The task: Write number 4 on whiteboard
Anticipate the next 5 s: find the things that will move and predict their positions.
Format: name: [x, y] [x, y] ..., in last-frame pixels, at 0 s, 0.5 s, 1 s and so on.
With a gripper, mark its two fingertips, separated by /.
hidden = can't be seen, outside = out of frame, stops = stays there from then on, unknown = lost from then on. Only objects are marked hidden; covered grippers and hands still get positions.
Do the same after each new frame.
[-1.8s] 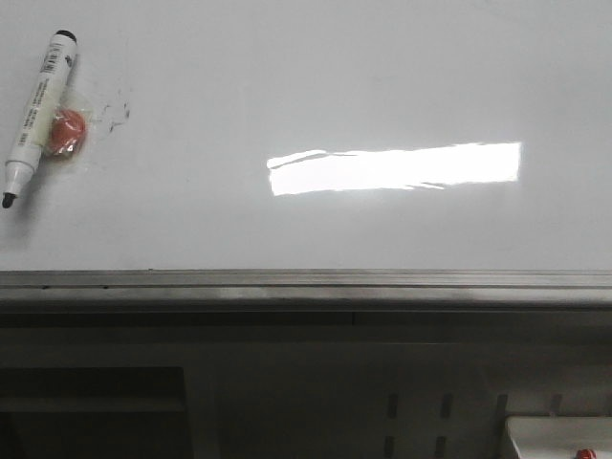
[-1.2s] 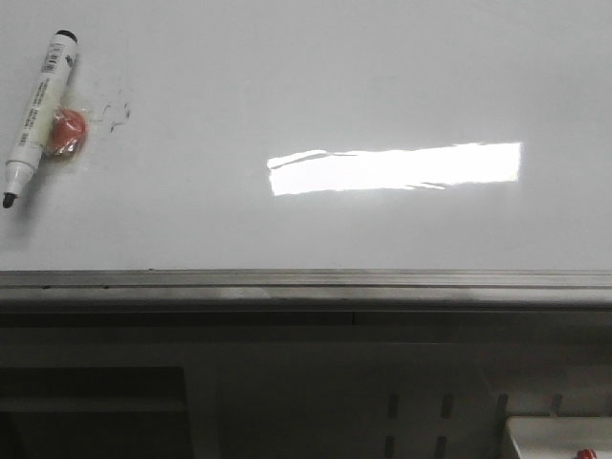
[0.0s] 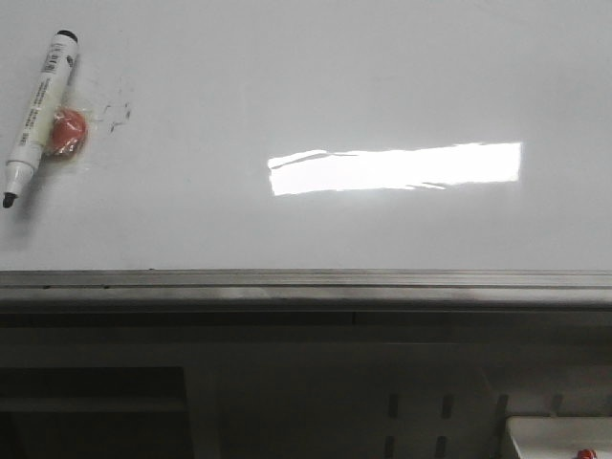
white marker with taped red magnet: [44, 118] [44, 118] [44, 118] [44, 118] [44, 118] [55, 112] [101, 92] [141, 83] [141, 98] [139, 101] [142, 91]
left gripper: outside outside outside outside [53, 160]/[2, 158] [58, 168]/[21, 162] [89, 167]/[59, 142] [118, 170]/[84, 125] [118, 186]/[84, 135] [117, 186]/[84, 133] [117, 191]/[81, 140]
right gripper: outside outside outside outside outside outside outside [370, 68]/[444, 73] [184, 32]/[270, 43] [155, 48]/[222, 56] [137, 43]/[199, 53]

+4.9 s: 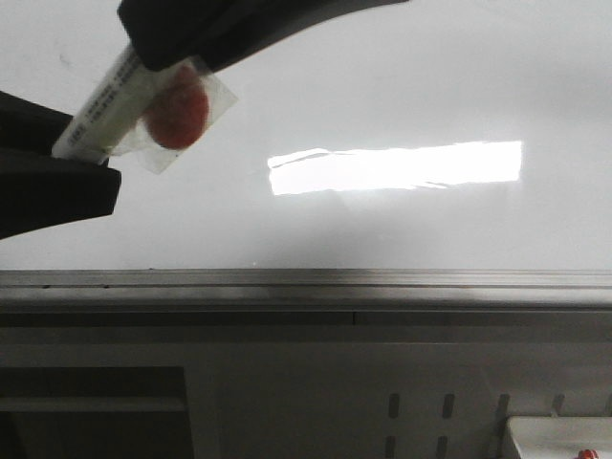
white marker with taped red magnet: [134, 101] [175, 47] [215, 3] [221, 48] [266, 79] [307, 44] [268, 41] [274, 138] [213, 129] [105, 98] [104, 92]
left gripper: [117, 191]/[81, 140] outside outside outside outside outside outside outside outside [119, 168]/[75, 107] [131, 155]/[79, 105]
right gripper: [137, 43]/[199, 53] outside outside outside [268, 50]/[299, 49] [341, 40]/[370, 41] outside [276, 107]/[308, 105] [207, 95]/[252, 93] [90, 52]/[153, 50] [86, 43]/[156, 38]

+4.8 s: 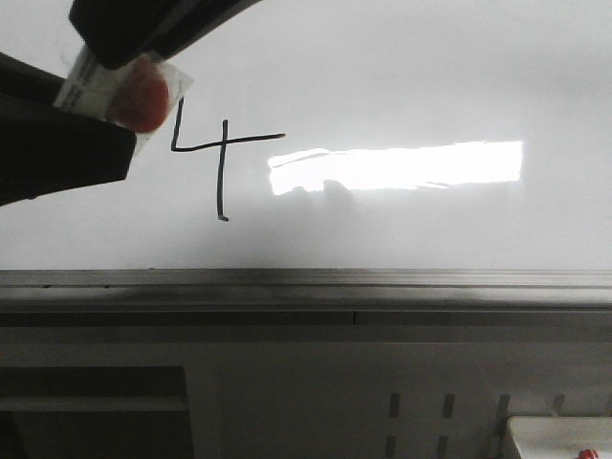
white marker with taped red magnet: [104, 92] [82, 100] [62, 129] [82, 150] [80, 137] [78, 127] stops
left gripper: [130, 155]/[78, 105] [109, 159]/[64, 132] [90, 178]/[56, 187] [116, 182]/[75, 199] [125, 146]/[63, 175] [133, 117]/[53, 155] outside outside outside outside outside

